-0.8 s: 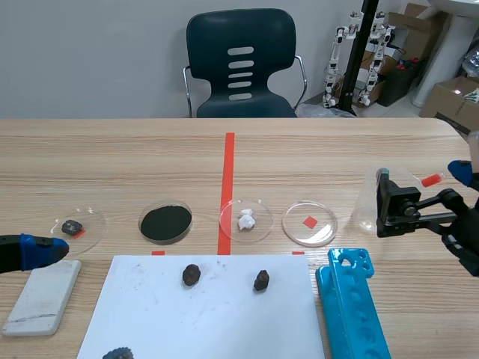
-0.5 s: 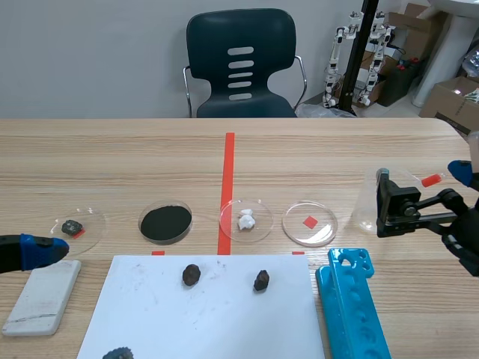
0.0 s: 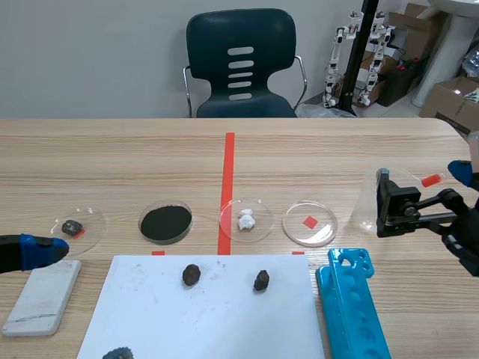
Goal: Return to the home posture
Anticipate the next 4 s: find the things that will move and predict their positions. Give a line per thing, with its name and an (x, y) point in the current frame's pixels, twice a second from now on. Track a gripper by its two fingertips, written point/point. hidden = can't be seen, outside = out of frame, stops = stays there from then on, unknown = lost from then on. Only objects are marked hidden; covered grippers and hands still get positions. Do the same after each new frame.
robot's right gripper: (389, 172)/(457, 165) (381, 186)/(455, 170) (363, 256)/(436, 216) (360, 334)/(430, 249) (357, 328)/(428, 238) stops

